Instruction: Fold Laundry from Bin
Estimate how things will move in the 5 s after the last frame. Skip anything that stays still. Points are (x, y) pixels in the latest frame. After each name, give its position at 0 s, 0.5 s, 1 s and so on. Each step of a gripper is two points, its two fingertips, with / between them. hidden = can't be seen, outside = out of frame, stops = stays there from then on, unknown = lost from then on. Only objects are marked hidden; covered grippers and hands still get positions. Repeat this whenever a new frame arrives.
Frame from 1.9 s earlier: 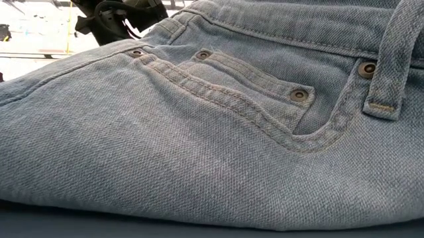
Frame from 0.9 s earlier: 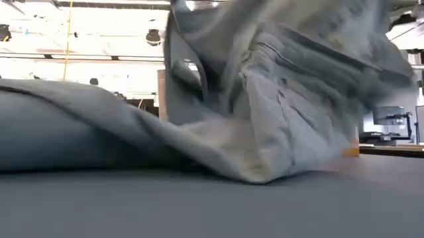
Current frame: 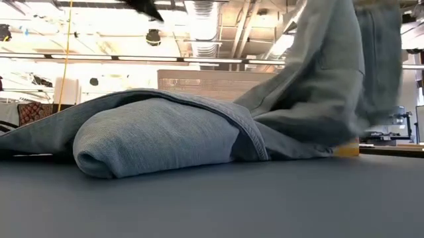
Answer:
light blue denim jeans: (229, 116) (235, 119) (235, 119) (234, 119) (217, 118) (197, 117) (181, 119) (169, 129) (187, 127) (204, 124) (218, 121)
robot's left gripper: (167, 28)/(167, 28) (139, 100)/(136, 101) (149, 133)/(140, 143) (157, 125)/(157, 126) (154, 33)/(154, 33) (115, 9)/(115, 9) (99, 78)/(99, 78) (90, 79)/(90, 79) (107, 73)/(107, 73) (112, 65)/(112, 65) (120, 60)/(120, 60)
robot's right gripper: (328, 17)/(327, 17) (330, 51)/(329, 51) (329, 52)/(328, 52) (331, 51)/(330, 51) (304, 3)/(304, 3) (302, 12)/(302, 11) (310, 77)/(309, 76) (309, 117)/(309, 116) (310, 141)/(309, 140) (346, 161)/(345, 160) outside

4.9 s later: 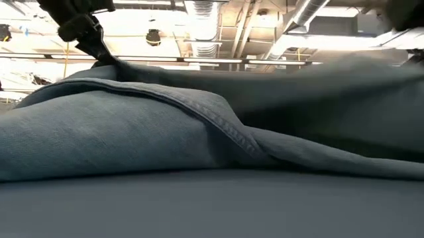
light blue denim jeans: (219, 122) (216, 117) (213, 112) (193, 123) (192, 129) (192, 131) (192, 131) (192, 131) (194, 131) stops
robot's left gripper: (118, 63)/(118, 63) (135, 40)/(135, 40) (118, 19)/(118, 19) (121, 27)/(121, 27) (122, 16)/(122, 16) (122, 16)/(122, 16) (122, 18)/(122, 18) (125, 23)/(125, 23) stops
robot's right gripper: outside (364, 26)/(362, 25) (306, 34)/(306, 33) (335, 113)/(333, 112) (385, 143)/(378, 141) (400, 96)/(379, 99) outside outside outside outside outside

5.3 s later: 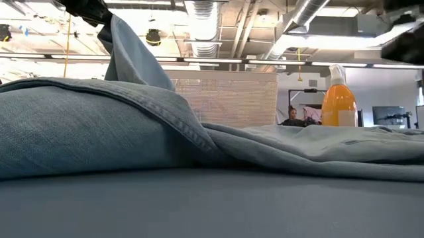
light blue denim jeans: (195, 132) (208, 116) (210, 114) (205, 128) (211, 129) (215, 123) (214, 126) (212, 134) (212, 134) (212, 134) (218, 132)
robot's left gripper: (124, 24)/(124, 24) (127, 2)/(127, 2) outside (78, 29)/(78, 29) (81, 78)/(77, 78) (102, 67)/(98, 68) (92, 53)/(87, 50) (95, 72)/(91, 68) (125, 120)/(125, 117) (103, 166)/(99, 166) (99, 114)/(99, 114)

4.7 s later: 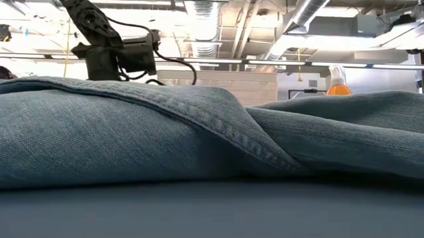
light blue denim jeans: (212, 134) (222, 131) (239, 134) (256, 137) (265, 139) (265, 139) (265, 139) (270, 140) (269, 130) (268, 125) (268, 134)
robot's left gripper: (100, 158)/(99, 158) (114, 76)/(114, 76) (104, 53)/(105, 54) (100, 65)/(101, 70) (128, 73)/(128, 68) (111, 114)/(104, 115) (118, 121)/(107, 128) (117, 136)/(112, 144) (130, 86)/(130, 86) (129, 61)/(129, 61) (149, 102)/(149, 102)

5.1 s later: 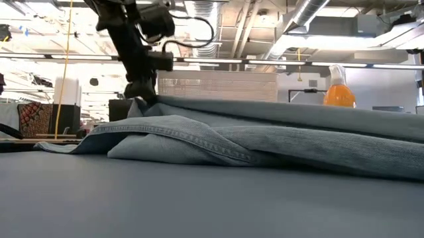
light blue denim jeans: (268, 136) (267, 137) (266, 137) (265, 138) (265, 138) (248, 131) (240, 107) (270, 90) (264, 126) (262, 140) (262, 141)
robot's left gripper: (150, 107)/(149, 107) (129, 95)/(127, 102) (108, 88)/(101, 81) (103, 120)/(93, 124) (93, 142)/(88, 145) (65, 79)/(65, 79) (106, 19)/(106, 19) outside (107, 77)/(107, 78) (99, 78)/(97, 87) (102, 59)/(101, 69)

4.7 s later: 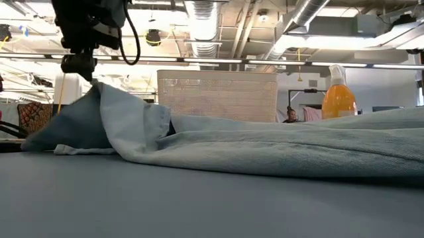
light blue denim jeans: (262, 140) (262, 141) (262, 141) (260, 141) (259, 141) (251, 140) (232, 136) (219, 138) (215, 144) (222, 143) (229, 142)
robot's left gripper: (91, 68)/(89, 78) (134, 74)/(132, 78) (160, 104)/(152, 109) (161, 118)/(149, 122) (140, 112)/(139, 112) (111, 75)/(111, 75) (37, 72)/(37, 72) outside outside outside (21, 111)/(21, 111)
robot's right gripper: outside outside outside outside outside outside outside outside (339, 84)/(331, 98) (270, 175)/(271, 175) (287, 135)/(287, 135)

